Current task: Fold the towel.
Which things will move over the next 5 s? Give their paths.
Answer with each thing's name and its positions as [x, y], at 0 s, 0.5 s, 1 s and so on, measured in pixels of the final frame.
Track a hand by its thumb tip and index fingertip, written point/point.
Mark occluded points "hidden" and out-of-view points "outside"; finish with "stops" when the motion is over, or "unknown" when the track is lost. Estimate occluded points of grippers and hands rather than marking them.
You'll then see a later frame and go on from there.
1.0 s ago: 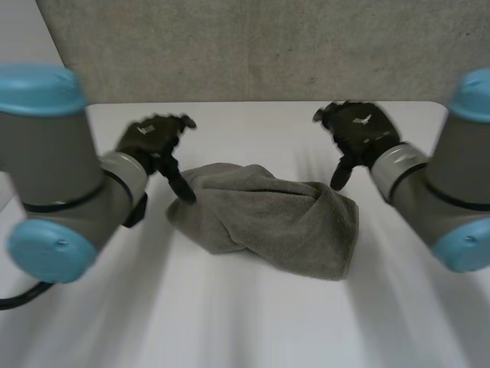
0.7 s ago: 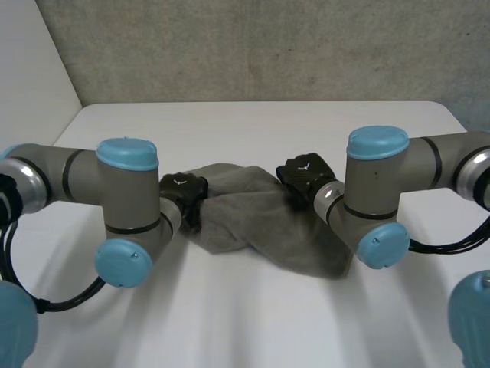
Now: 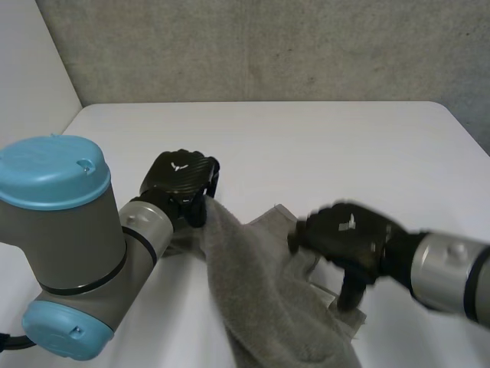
gray towel: [268, 295] [266, 295] [230, 19] [251, 236] [247, 236] [237, 180] [228, 91] [259, 190] [264, 198] [266, 202] [266, 202]
left robot hand: [198, 223]/[210, 201] [175, 238]/[187, 217] [136, 32]/[144, 8] [158, 284]/[180, 235] [146, 288]/[170, 220] [145, 286]/[163, 257] outside [168, 244]/[186, 211] [156, 246]/[174, 213] [153, 262]/[180, 225] [158, 264]/[185, 227]
right robot hand: [345, 308]/[292, 251] [297, 247]/[273, 226] [341, 50]/[318, 4] [381, 254]/[331, 210] [303, 219]/[272, 181] [299, 199]/[280, 182] outside [360, 219]/[338, 185] [379, 235]/[358, 205] [387, 241]/[367, 213] [385, 243]/[366, 215]

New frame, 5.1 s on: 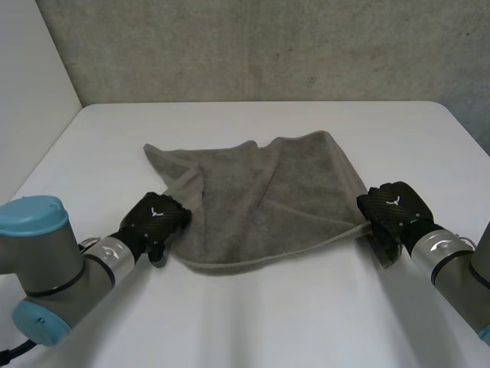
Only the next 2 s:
gray towel: [266, 202] [266, 203] [274, 179] [277, 174] [274, 185]
left robot hand: [159, 264]/[186, 226] [168, 253]/[192, 219] [144, 206]/[162, 173] [132, 164]/[149, 133] [139, 153]/[155, 125]
right robot hand: [385, 244]/[365, 215] [381, 248]/[362, 222] [410, 198]/[394, 170] [420, 151]/[400, 125] [410, 140]/[385, 117]

